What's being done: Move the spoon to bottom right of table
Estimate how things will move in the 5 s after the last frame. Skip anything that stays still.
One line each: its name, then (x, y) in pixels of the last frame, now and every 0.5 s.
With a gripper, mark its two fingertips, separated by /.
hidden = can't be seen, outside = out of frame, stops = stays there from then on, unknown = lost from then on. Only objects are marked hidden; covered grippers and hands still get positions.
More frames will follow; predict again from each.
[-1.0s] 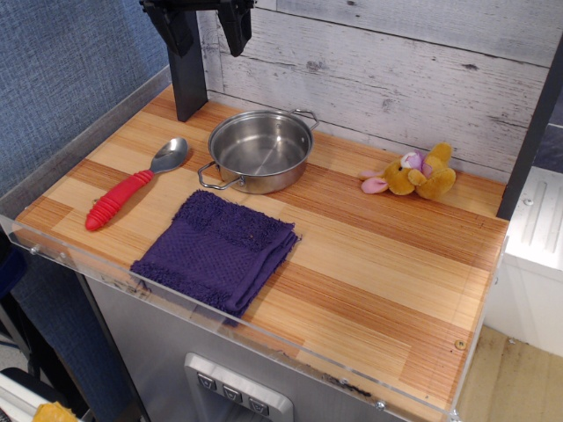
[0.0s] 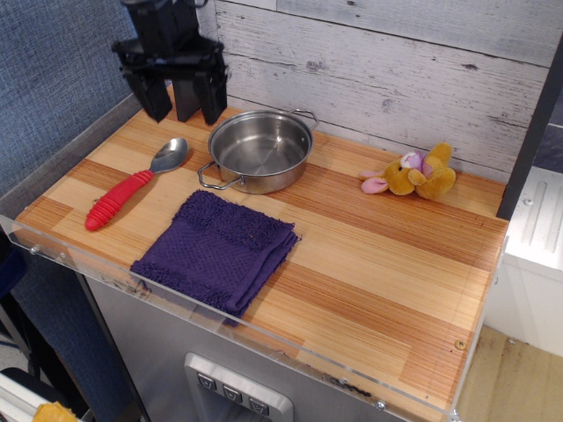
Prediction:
spoon with red handle: (136, 183) (136, 183) (136, 183) (136, 183) (132, 182) (128, 180) (158, 151) (202, 92) (289, 88) (320, 166) (338, 229)
black robot gripper: (159, 120)/(212, 123) (123, 141)/(175, 147) (97, 170)/(147, 178) (100, 194)/(145, 203) (102, 198)/(132, 206) (108, 194)/(132, 202) (135, 167)/(165, 171) (177, 112)/(211, 114) (265, 106)/(300, 112) (291, 185)/(326, 195) (307, 247)/(345, 261)

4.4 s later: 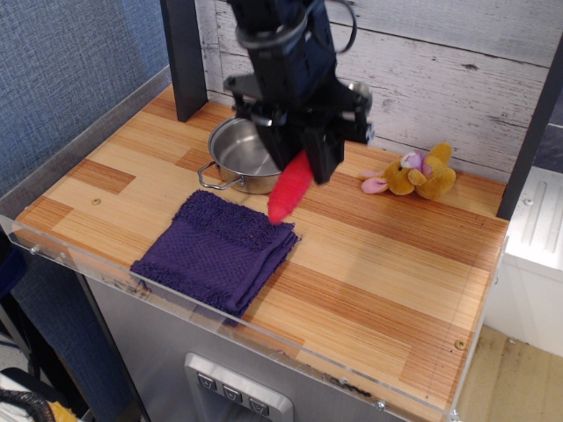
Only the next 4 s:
spoon with red handle: (317, 153) (334, 216) (352, 280) (372, 292) (394, 271) (408, 280) (412, 282) stops
black robot gripper: (288, 172)/(323, 182) (304, 235)/(341, 248) (320, 297)/(360, 314) (344, 309)/(383, 325) (372, 288)/(409, 299) (385, 296)/(423, 308) (374, 299)/(436, 316) (366, 277)/(442, 294) (349, 228)/(430, 236)

